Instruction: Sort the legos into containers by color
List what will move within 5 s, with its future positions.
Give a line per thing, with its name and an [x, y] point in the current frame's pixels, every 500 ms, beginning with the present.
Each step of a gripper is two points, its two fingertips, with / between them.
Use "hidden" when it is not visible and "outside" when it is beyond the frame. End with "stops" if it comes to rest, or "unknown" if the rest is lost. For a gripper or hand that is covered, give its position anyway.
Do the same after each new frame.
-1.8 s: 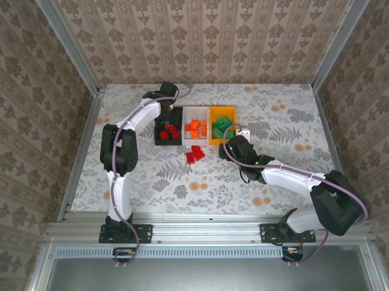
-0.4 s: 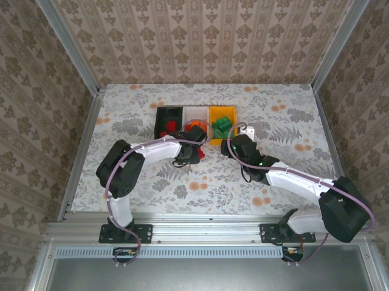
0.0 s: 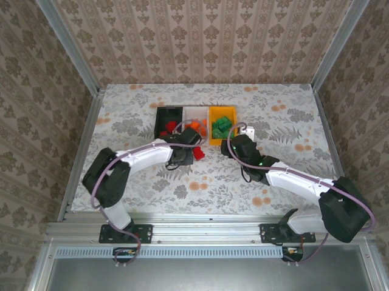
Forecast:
robot's left gripper: [180, 160]/[184, 160] [164, 119]/[168, 119] [162, 121]/[175, 120] [184, 141]/[202, 143] [188, 151]/[204, 152] [193, 150]/[203, 150] [193, 152]/[200, 152] [193, 145]/[200, 146] [166, 128]/[173, 127] [163, 122]/[173, 121] [170, 128]/[191, 127]
robot's right gripper: [227, 141]/[244, 143] [226, 143]/[243, 145] [225, 145]/[242, 147] [226, 144]/[242, 145] [226, 142]/[243, 144] [226, 142]/[243, 144] [226, 142]/[243, 144] [222, 145]/[239, 146] [216, 146]/[234, 146] stops

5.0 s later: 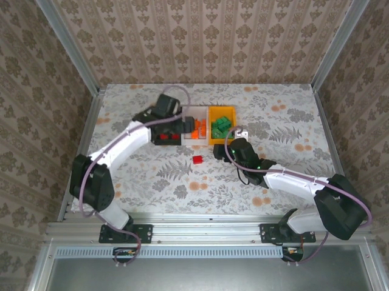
red lego brick: [198, 159] hidden hidden hidden hidden hidden [168, 118] stops
robot's left gripper: [170, 127]/[190, 126] [188, 159]/[206, 159] [191, 160]/[199, 160] [185, 151]/[193, 152] [160, 120]/[168, 119] [159, 121]/[169, 119] [157, 119]/[173, 118] [154, 123]/[179, 129] [145, 139]/[169, 148] [118, 139]/[141, 141] [124, 141]/[144, 143]
robot's right gripper: [218, 145]/[236, 146] [227, 142]/[245, 144] [227, 142]/[246, 144] [227, 142]/[246, 145] [226, 143]/[245, 145] [226, 143]/[245, 146] [226, 143]/[245, 146] [227, 141]/[246, 143] [220, 134]/[243, 130] [248, 127]/[273, 127] [261, 136]/[284, 137]

